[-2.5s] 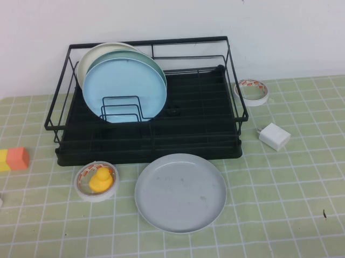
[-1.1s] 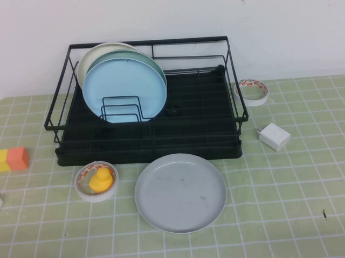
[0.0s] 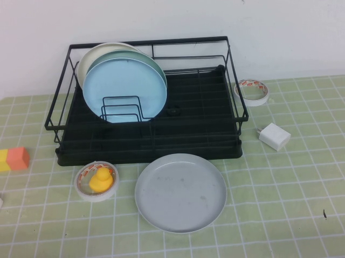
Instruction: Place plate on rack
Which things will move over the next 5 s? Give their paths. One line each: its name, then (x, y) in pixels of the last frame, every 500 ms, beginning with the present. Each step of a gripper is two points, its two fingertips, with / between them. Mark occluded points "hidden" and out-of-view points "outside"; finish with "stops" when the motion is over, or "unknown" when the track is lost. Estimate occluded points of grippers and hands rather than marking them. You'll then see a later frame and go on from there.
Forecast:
robot's left gripper: outside outside outside outside outside outside outside outside outside stops
robot's right gripper: outside outside outside outside outside outside outside outside (312, 213)/(312, 213) (229, 193)/(236, 192) (211, 198)/(225, 199)

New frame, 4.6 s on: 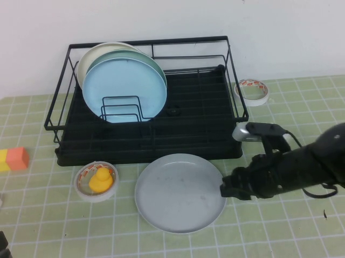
grey plate: (181, 193) (178, 193) (147, 205) (116, 216) (87, 203) (57, 189) (39, 171) (69, 133) (98, 94) (112, 76) (116, 71)
robot's left gripper: (0, 241)/(0, 241) (0, 241)/(0, 241) (5, 241)/(7, 240) (23, 250)/(48, 226) (33, 245)/(47, 234) (29, 219)/(36, 219) outside (44, 67)/(51, 74) (91, 51)/(94, 58) (102, 59)/(105, 66) (102, 50)/(106, 57)
robot's right gripper: (223, 191)/(235, 191) (210, 199)/(224, 200) (213, 203)/(214, 203) (168, 194)/(169, 194) (132, 190)/(132, 190) (128, 189)/(139, 175) (224, 159)/(224, 155) (339, 220)/(339, 219) outside outside outside

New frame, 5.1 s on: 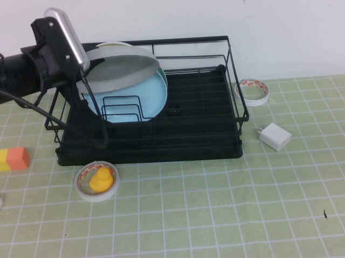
grey plate: (117, 70) (114, 90) (119, 99) stops
robot's left gripper: (102, 48)/(105, 55) (104, 68)/(107, 74) (112, 66)/(118, 83) (96, 49)/(103, 61) outside (18, 104)/(19, 104) (15, 165)/(15, 165) (12, 185)/(13, 185) outside outside outside

